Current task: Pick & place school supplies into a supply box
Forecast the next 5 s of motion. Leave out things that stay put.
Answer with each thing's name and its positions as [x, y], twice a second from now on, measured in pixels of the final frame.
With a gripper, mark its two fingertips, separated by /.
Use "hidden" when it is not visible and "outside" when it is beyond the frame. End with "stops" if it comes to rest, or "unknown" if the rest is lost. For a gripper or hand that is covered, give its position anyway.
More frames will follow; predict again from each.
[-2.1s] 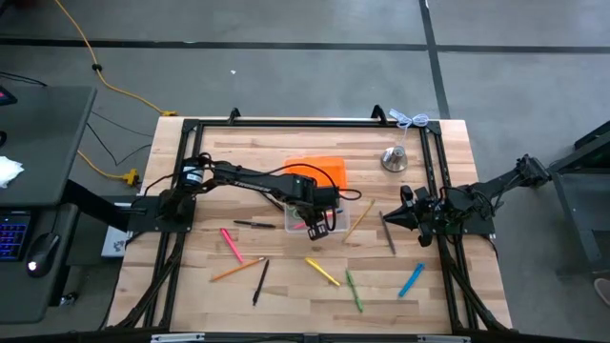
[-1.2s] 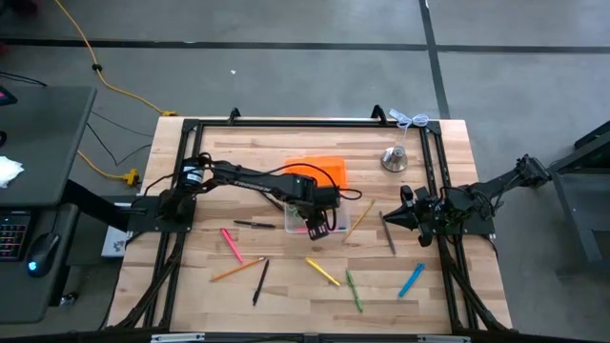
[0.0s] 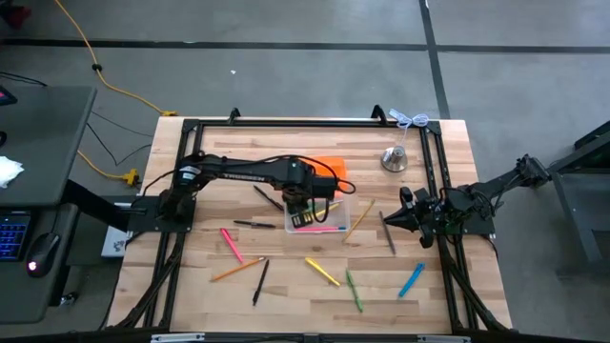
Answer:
robot's left gripper: [293, 196]/[296, 205] [286, 192]/[288, 201] [280, 187]/[283, 195] [264, 195]/[267, 204] [257, 198]/[260, 206] [254, 202]/[256, 210] [238, 212]/[243, 219] [234, 219]/[241, 224] [230, 231]/[238, 235] stops

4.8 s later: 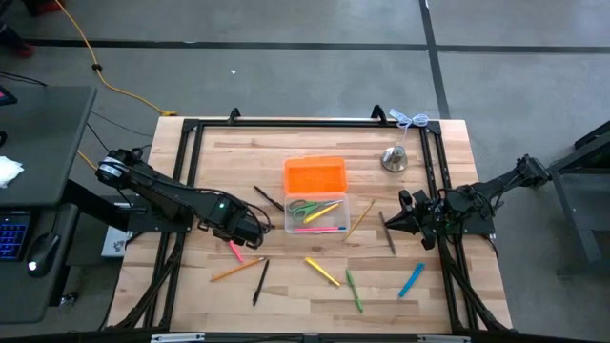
robot's left gripper: [232, 234]/[240, 237] [230, 234]/[239, 237] [230, 235]/[238, 239] [239, 234]/[247, 236] [241, 232]/[249, 233] [233, 234]/[241, 234] [240, 239]/[248, 240] [233, 241]/[242, 242] [230, 240]/[239, 241] [228, 251]/[237, 250] [228, 248]/[236, 245]

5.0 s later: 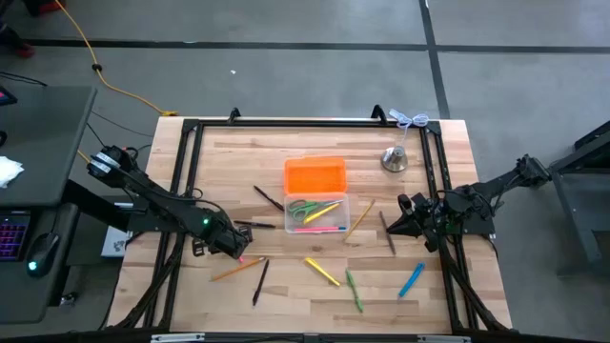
pink pen: [232, 245] [232, 246] [232, 246] [231, 246] [231, 246] [230, 242] [227, 239] [228, 233] [234, 232] [250, 229] [268, 228]
robot's left gripper: [228, 248]/[236, 245] [227, 249]/[235, 247] [226, 249]/[234, 246] [228, 247]/[231, 246] [229, 246]/[231, 246] [229, 246]/[231, 245] [226, 241]/[228, 241] [230, 234]/[232, 234] [234, 231]/[236, 232] [249, 230]/[251, 231] [271, 228]/[271, 230]

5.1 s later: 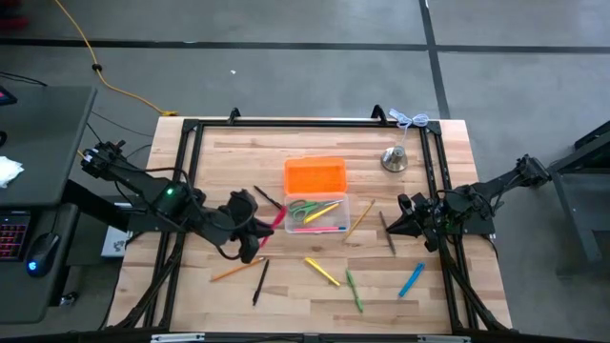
pink pen: [272, 228] [283, 228] [292, 225] [302, 221] [309, 210] [310, 200] [318, 200] [324, 205] [323, 208] stops
robot's left gripper: [273, 228]/[274, 230] [284, 229]/[285, 231] [287, 223]/[288, 225] [300, 223]/[301, 225] [306, 212]/[307, 213] [307, 199]/[308, 201] [317, 201]/[317, 203] [320, 203]/[320, 205] stops

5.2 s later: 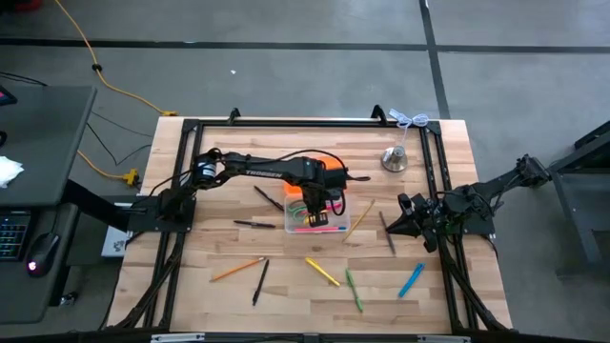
robot's left gripper: [318, 208]/[319, 210] [317, 208]/[318, 210] [320, 207]/[320, 209] [320, 206]/[321, 211] [319, 205]/[319, 210] [315, 202]/[316, 208] [313, 202]/[314, 207] [314, 199]/[316, 204] [318, 189]/[320, 194] [308, 176]/[310, 181] [294, 172]/[296, 178]

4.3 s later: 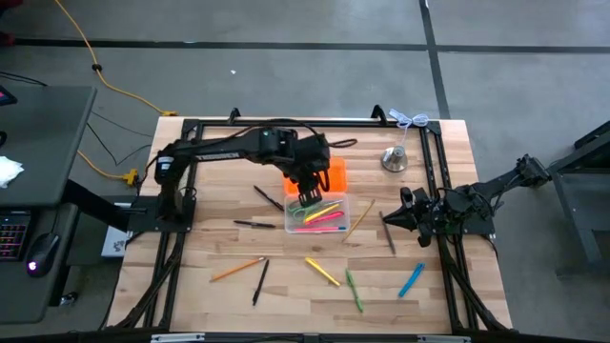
robot's left gripper: [315, 181]/[316, 186] [301, 173]/[303, 178] [282, 178]/[284, 183] [262, 193]/[266, 197] [248, 209]/[253, 210] [244, 216]/[249, 218] [246, 217]/[249, 221] [250, 220]/[252, 225] [252, 224]/[253, 230] [256, 218]/[257, 224] [257, 216]/[257, 227]

